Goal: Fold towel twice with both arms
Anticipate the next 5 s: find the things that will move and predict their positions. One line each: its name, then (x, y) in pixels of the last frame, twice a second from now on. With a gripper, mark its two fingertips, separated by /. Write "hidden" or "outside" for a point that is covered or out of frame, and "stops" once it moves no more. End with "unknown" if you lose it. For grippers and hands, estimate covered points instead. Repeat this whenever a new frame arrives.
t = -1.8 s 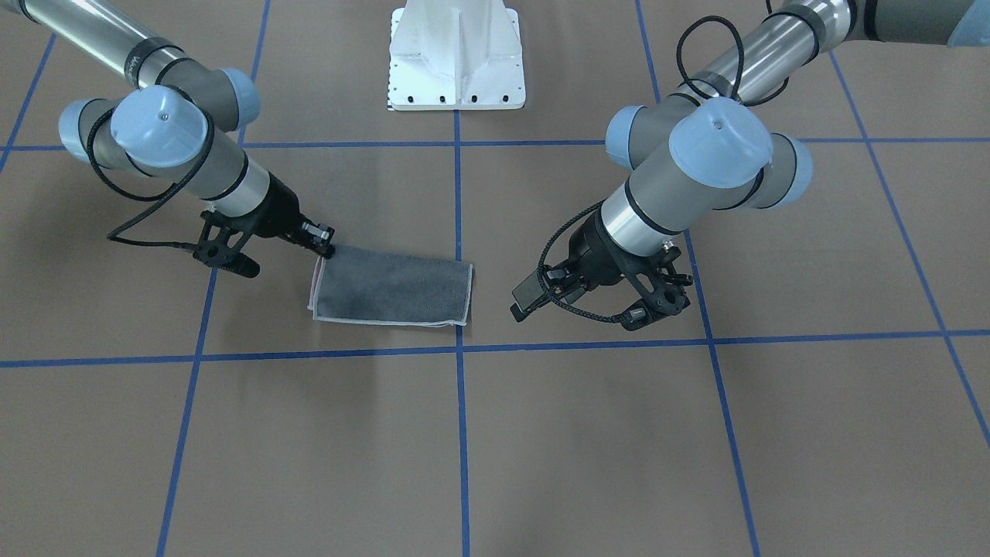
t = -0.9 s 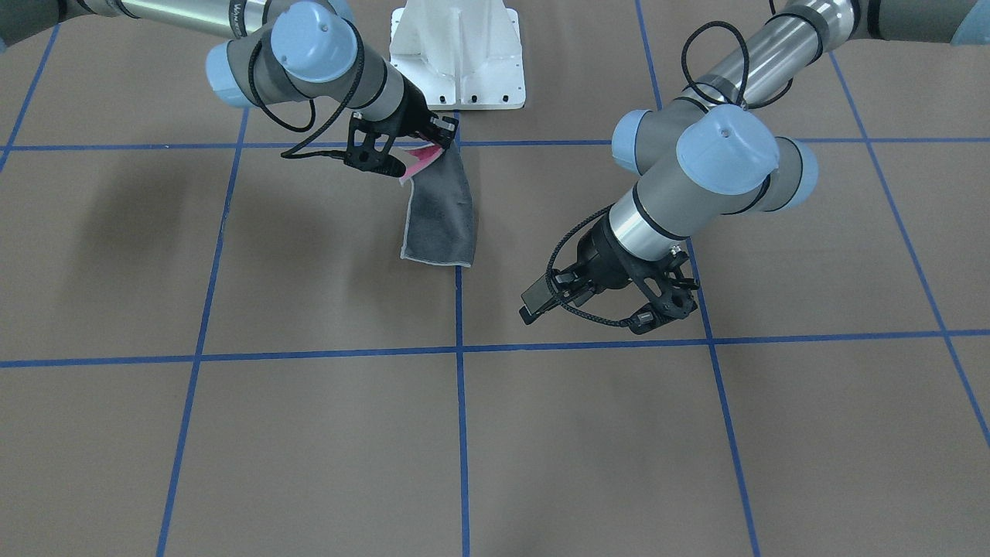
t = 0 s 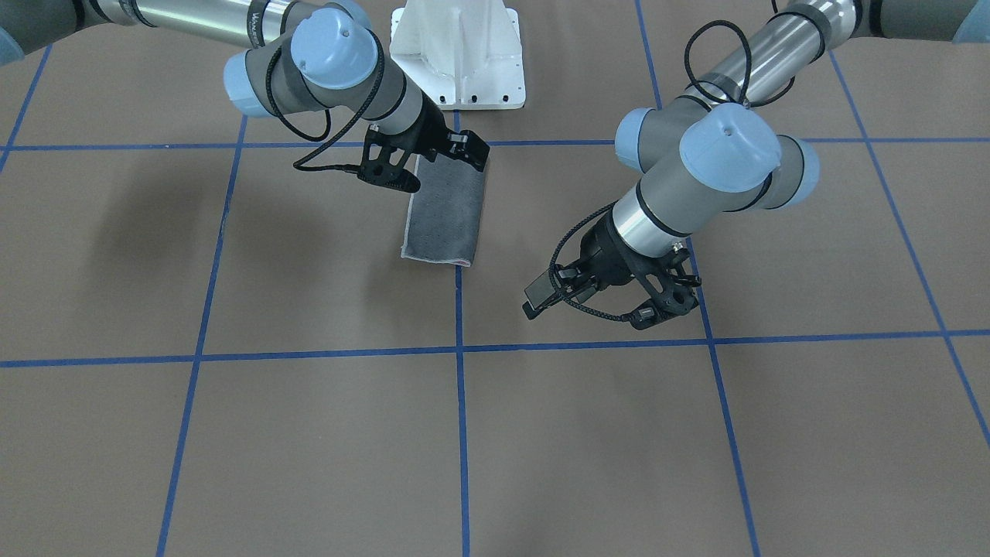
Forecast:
robot's left gripper: (575, 300)/(529, 314) (554, 255)/(509, 266) (503, 204)/(462, 214) (495, 167)/(455, 175) (501, 150)/(461, 157) (494, 146)/(458, 153) (486, 147)/(459, 152) (479, 149)/(457, 153) (463, 150)/(462, 150) (443, 141)/(442, 141) (433, 167)/(432, 167)
robot's right gripper: (483, 168)/(439, 160) (412, 229)/(365, 214) (271, 276)/(223, 266) (212, 293)/(161, 288) (211, 293)/(160, 288) (210, 293)/(160, 288) (208, 294)/(158, 288) (207, 294)/(157, 288) stops

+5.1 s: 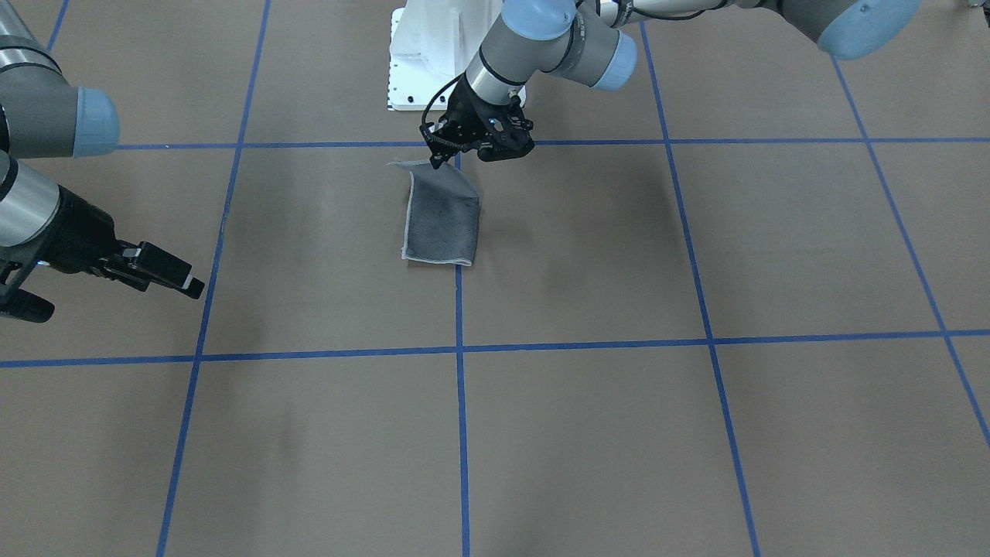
grey towel with pink inside: (441, 212) (441, 222) (441, 232) (441, 238) stops
robot's left gripper: (432, 180)/(432, 180) (444, 219)/(443, 219) (450, 235)/(449, 236) (449, 243)/(448, 243) (436, 254)/(436, 255) (451, 263)/(435, 271) (468, 265)/(429, 283) (459, 265)/(420, 283) (445, 260)/(405, 278) (435, 271)/(394, 290) (436, 278)/(396, 297)

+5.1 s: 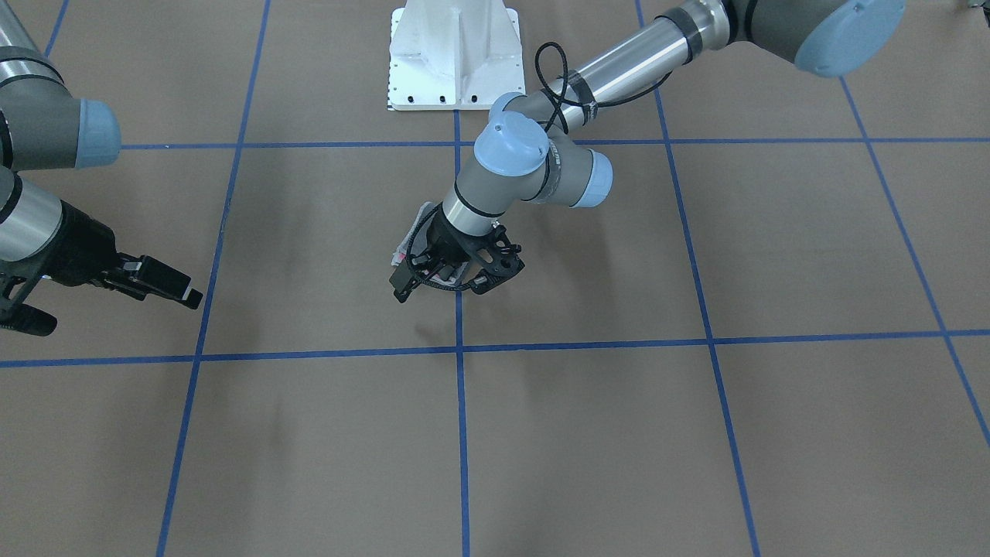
robot's left gripper: (437, 280)/(397, 299) (448, 301)/(408, 322) (489, 342)/(441, 359) (624, 373)/(563, 374) (819, 404)/(740, 387) (986, 373)/(897, 345) outside/(956, 273) outside outside/(976, 146) outside outside
robot's right gripper: (198, 304)/(148, 296) (197, 307)/(147, 300) (188, 329)/(135, 324) (158, 352)/(98, 355) (99, 364)/(28, 371) outside outside outside outside outside outside

